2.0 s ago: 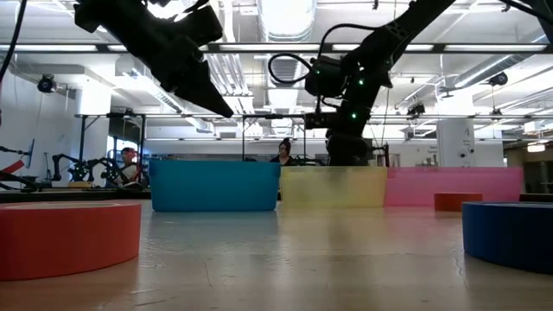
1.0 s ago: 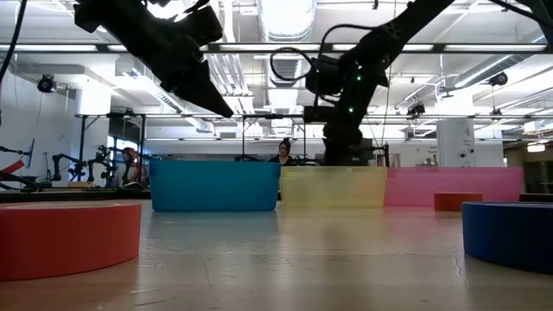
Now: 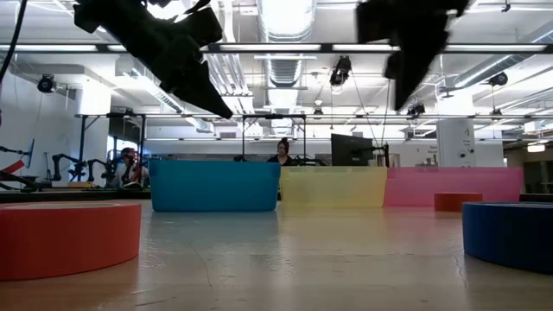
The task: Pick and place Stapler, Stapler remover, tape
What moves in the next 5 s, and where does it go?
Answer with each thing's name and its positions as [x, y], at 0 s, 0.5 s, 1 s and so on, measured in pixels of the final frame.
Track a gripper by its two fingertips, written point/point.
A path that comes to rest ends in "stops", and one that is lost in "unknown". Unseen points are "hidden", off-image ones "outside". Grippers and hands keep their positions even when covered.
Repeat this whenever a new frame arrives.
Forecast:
teal stapler: hidden hidden hidden hidden hidden [524, 200] [392, 149] [306, 121] hidden hidden hidden
robot's left gripper: [228, 113]/[229, 112] [229, 112]/[229, 112] [230, 110]/[231, 110] [246, 90]/[247, 89] stops
robot's right gripper: [401, 99]/[397, 110] [551, 142]/outside outside outside outside outside [392, 153]/[390, 155] [318, 135]/[319, 134] [340, 189]/[342, 188] [338, 199]/[341, 196] [345, 157]/[349, 157]

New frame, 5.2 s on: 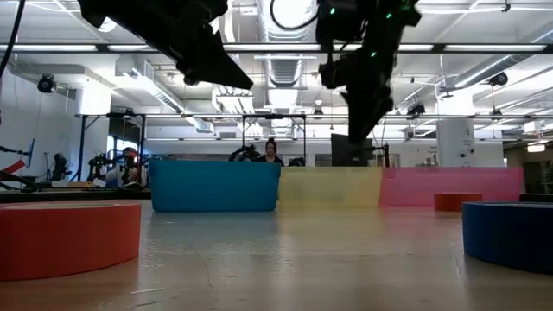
red tape roll: [458, 202] [458, 202] [457, 202] [450, 197] [430, 171] [411, 145] [396, 124] hidden hidden hidden hidden
robot's left gripper: [247, 85]/[248, 84] [248, 83]/[249, 82] [254, 74]/[255, 72] [253, 75]/[254, 74] [253, 76]/[254, 74] [252, 78]/[253, 76] [250, 82]/[251, 80] stops
robot's right gripper: [353, 142]/[358, 144] [446, 183]/[451, 181] [444, 196]/[450, 191] [441, 208]/[447, 202] [437, 205]/[440, 203] [384, 144]/[385, 144] [401, 141]/[403, 139] [383, 179]/[385, 178] [384, 181]/[387, 180] [383, 181]/[388, 179] [372, 173]/[380, 170]

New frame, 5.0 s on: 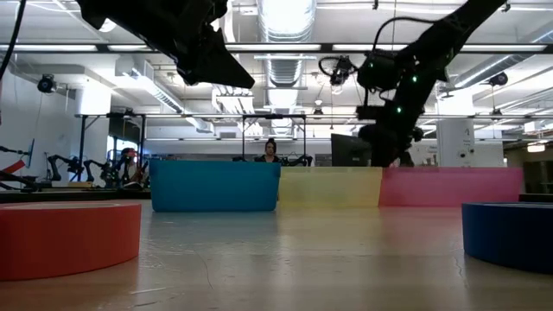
blue tape roll: [529, 236] [529, 236] [529, 236] [529, 230] [529, 222] [529, 215] [458, 171] [410, 128] [410, 161] [418, 180] hidden
robot's left gripper: [249, 83]/[250, 82] [248, 84]/[249, 82] [248, 84]/[249, 82] [255, 72]/[256, 70] [257, 70]/[257, 69] [252, 78]/[254, 76] [240, 100]/[242, 99] [224, 125]/[226, 123] [226, 120]/[228, 117] stops
robot's right gripper: [372, 173]/[380, 170] [371, 111]/[376, 116] [501, 134]/[484, 152] [530, 195]/[514, 212] [551, 228]/[521, 237] [523, 233]/[512, 235] [447, 167]/[443, 167] [411, 126]/[411, 124] [409, 161]/[411, 160] [425, 188]/[428, 185] [421, 196]/[425, 192]

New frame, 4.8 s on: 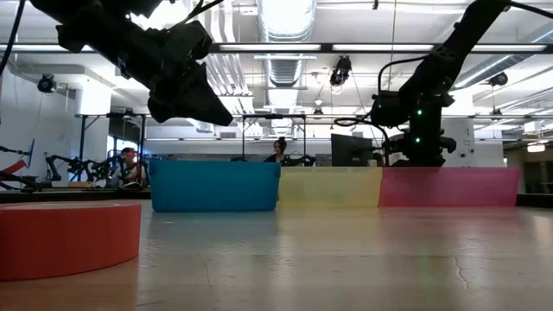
red tape roll: [60, 239] [60, 239] [60, 239] [60, 239] [60, 239] [60, 239] [60, 239] [60, 239] [60, 239] [66, 226] [111, 197]
robot's left gripper: [227, 119]/[229, 116] [227, 119]/[229, 116] [227, 119]/[228, 117] [214, 99]/[210, 94] [183, 119]/[174, 112] [212, 151]/[205, 141] [120, 175]/[109, 169] [118, 177]/[73, 159] [146, 194]/[97, 174] [129, 227]/[88, 221] [170, 206]/[163, 206]
robot's right gripper: [420, 194]/[424, 191] [419, 197]/[426, 191] [408, 166]/[417, 162] [385, 145]/[392, 145] [388, 165]/[394, 162] [383, 141]/[385, 139] [366, 108]/[369, 106] [368, 113]/[371, 112] stops

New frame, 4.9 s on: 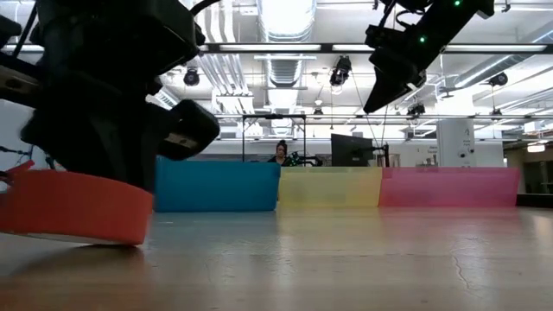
red tape roll: [74, 208] [234, 148] [281, 104] [288, 108] [288, 110] [294, 107] [299, 109] [302, 113] [323, 124] [363, 132] [403, 148]
robot's left gripper: [150, 213]/[141, 213] [245, 123]/[243, 127] [272, 88]/[274, 90] [281, 94]/[283, 97] [277, 95]/[279, 98] [283, 92]/[286, 95] [287, 90]/[289, 92] [286, 92]/[289, 94] [280, 98]/[290, 103] [269, 117]/[279, 120] [271, 122]/[280, 125]
robot's right gripper: [366, 111]/[370, 111] [364, 117]/[368, 119] [340, 91]/[342, 101] [307, 85]/[313, 99] [300, 98]/[308, 112] [301, 97]/[309, 110] [302, 99]/[308, 108] [303, 101]/[308, 109] [315, 116]/[320, 120] [360, 122]/[364, 121] [400, 140]/[406, 140]

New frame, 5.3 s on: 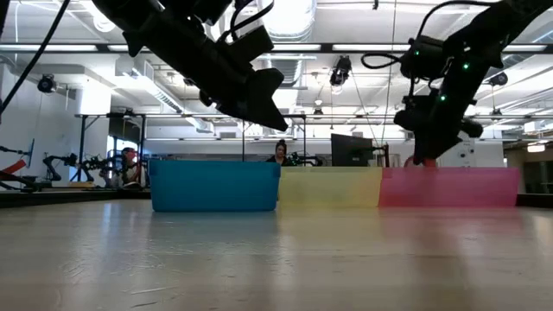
robot's left gripper: [271, 122]/[280, 125] [271, 123]/[280, 125] [271, 123]/[280, 125] [271, 123]/[280, 125] [295, 115]/[298, 108] [231, 72]/[208, 40] [81, 85]/[14, 30] [1, 144]/outside outside outside [96, 197]/[72, 196]
robot's right gripper: [416, 164]/[424, 163] [423, 192]/[431, 192] [421, 184]/[429, 183] [426, 173]/[434, 171] [400, 158]/[406, 159] [392, 151]/[397, 153] stops

